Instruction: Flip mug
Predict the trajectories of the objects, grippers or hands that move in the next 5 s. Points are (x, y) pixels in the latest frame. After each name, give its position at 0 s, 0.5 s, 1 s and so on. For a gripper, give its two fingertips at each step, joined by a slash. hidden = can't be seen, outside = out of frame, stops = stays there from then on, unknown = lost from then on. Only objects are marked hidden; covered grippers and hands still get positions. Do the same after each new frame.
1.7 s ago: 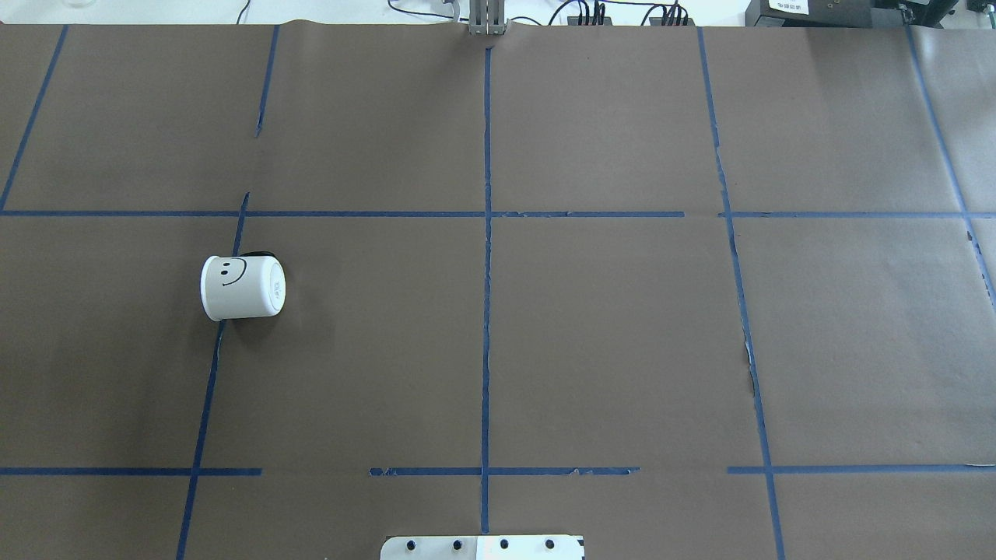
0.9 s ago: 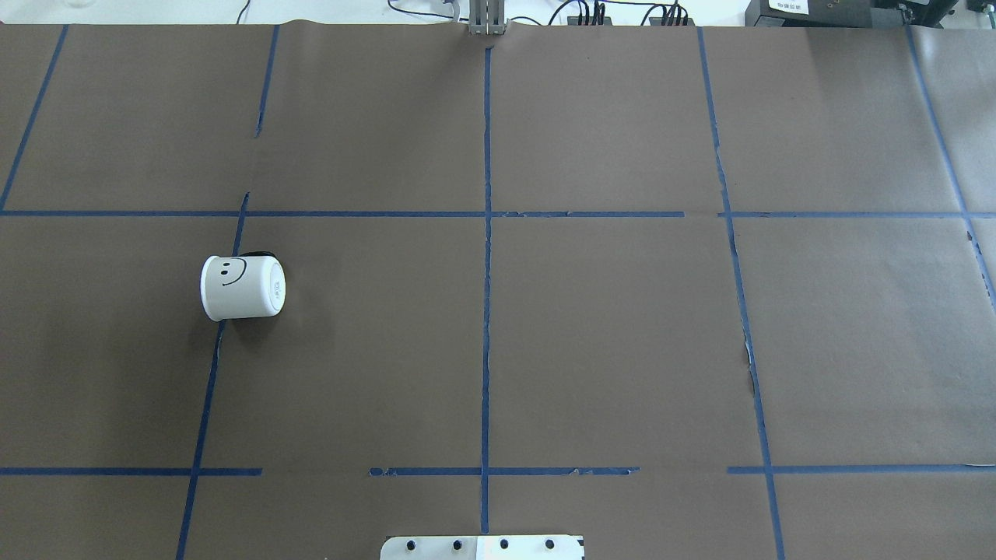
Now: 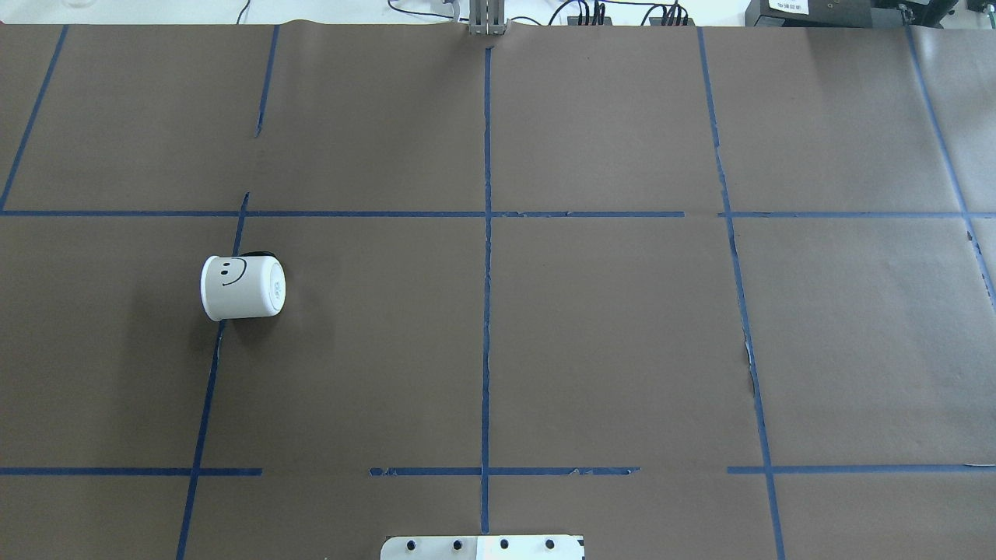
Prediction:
robot's left gripper: outside outside/(19, 204) (30, 256)/(58, 237) (84, 255)/(100, 230) (155, 257)/(171, 234) (195, 272)/(213, 250) (216, 291)/(235, 272) (231, 297)/(248, 280) (240, 295)/(252, 284) (248, 291)/(257, 283) (266, 287)/(271, 282)

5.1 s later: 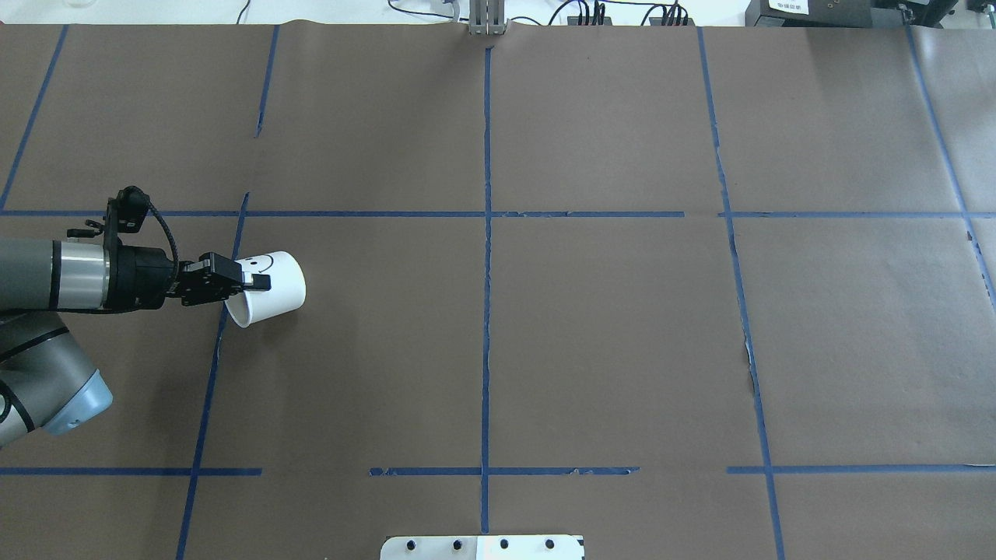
white smiley mug: (265, 288) (280, 276) (317, 246) (372, 212) (420, 202) (450, 213) (471, 237) hidden hidden hidden hidden
robot's left gripper: (270, 284)/(271, 283) (283, 273)/(285, 272) (327, 239)/(330, 237) (393, 202)/(396, 201) (448, 200)/(452, 199) (483, 218)/(488, 217) (500, 244)/(505, 244) (503, 274)/(507, 275) (511, 295)/(515, 296) (503, 292)/(507, 294) (499, 297)/(507, 300)

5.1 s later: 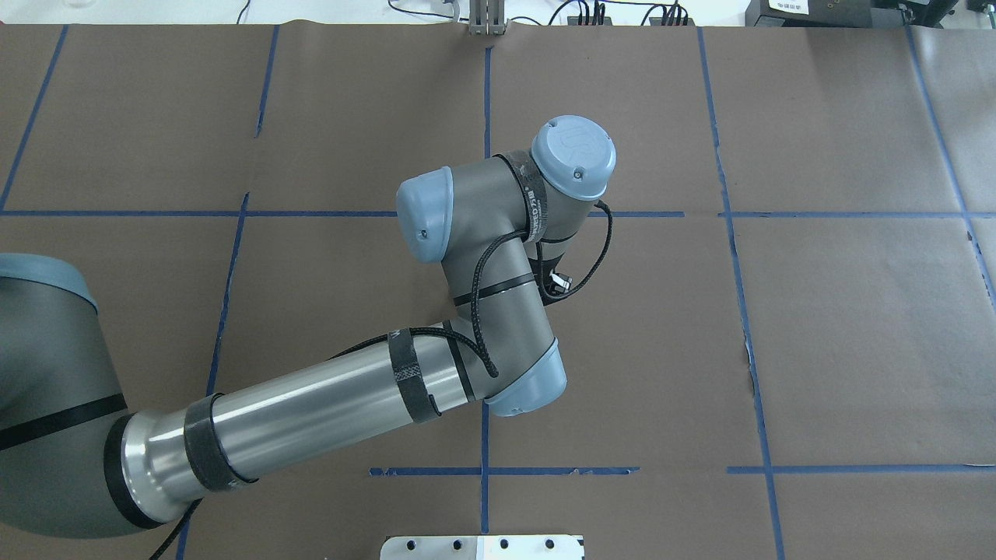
robot's left gripper: (495, 295)/(514, 303) (480, 286)/(536, 309) (456, 252)/(517, 275) (371, 174)/(431, 201) (267, 124)/(323, 157) (154, 102)/(207, 136) (45, 101)/(102, 130) outside outside outside outside

